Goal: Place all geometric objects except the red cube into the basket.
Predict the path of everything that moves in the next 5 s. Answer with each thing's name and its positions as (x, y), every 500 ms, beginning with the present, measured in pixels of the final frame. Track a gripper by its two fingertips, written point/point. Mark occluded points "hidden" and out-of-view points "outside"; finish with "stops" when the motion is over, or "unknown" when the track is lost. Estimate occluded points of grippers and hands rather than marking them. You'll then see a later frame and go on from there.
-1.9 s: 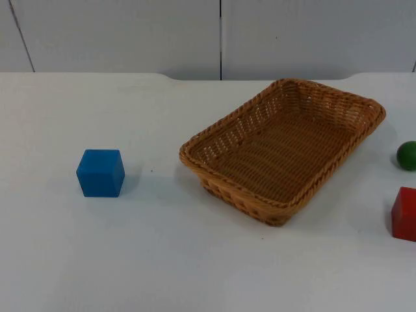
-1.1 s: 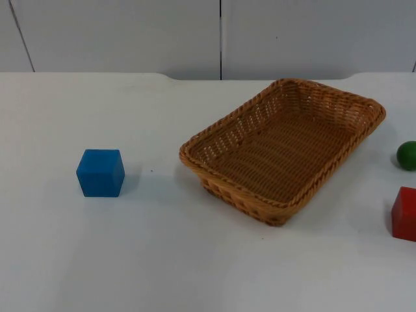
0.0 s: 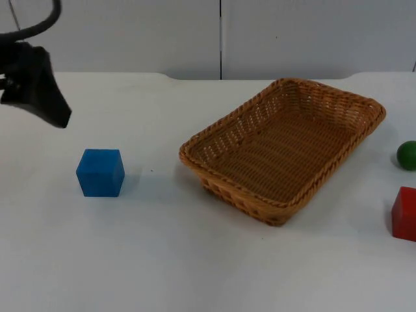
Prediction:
blue cube: (101, 173) (101, 173) (101, 173) (101, 173) (90, 133) (156, 84) (197, 120) (238, 155) (249, 164) (252, 165) (254, 166)
left gripper: (0, 136)/(64, 126) (46, 136)/(118, 132) (59, 158)/(129, 155) (70, 175)/(129, 173) (64, 127)/(114, 133) (131, 70)/(179, 86) (174, 106)/(218, 123) (217, 142)/(257, 161) (195, 122)/(247, 139) (157, 88)/(225, 102) (58, 112)/(141, 118)

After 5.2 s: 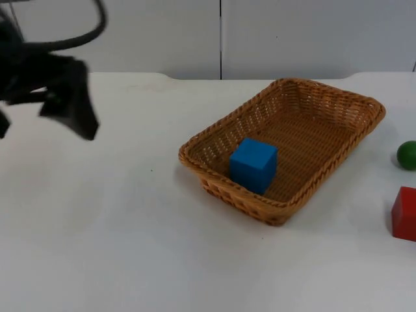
green ball: (411, 156) (411, 156) (411, 156) (411, 156) (411, 156) (411, 155) hidden hidden (326, 75) (305, 102) (301, 129)
left gripper: (1, 136)/(90, 138) (0, 218)/(6, 198) (0, 232)/(3, 211) (0, 236)/(4, 215) stops
right gripper: outside outside outside outside (397, 149)/(415, 138) (388, 164)/(415, 151) outside outside (309, 87)/(337, 76) (289, 113)/(318, 102) (289, 97)/(327, 84)

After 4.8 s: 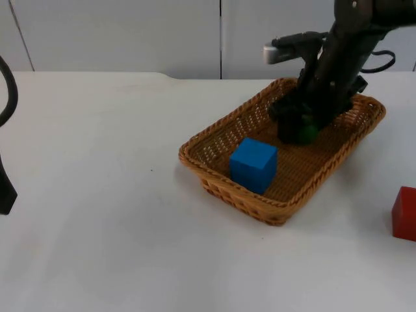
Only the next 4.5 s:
right gripper: (285, 140)/(317, 127) (294, 34)/(343, 20) outside outside outside outside outside outside outside outside

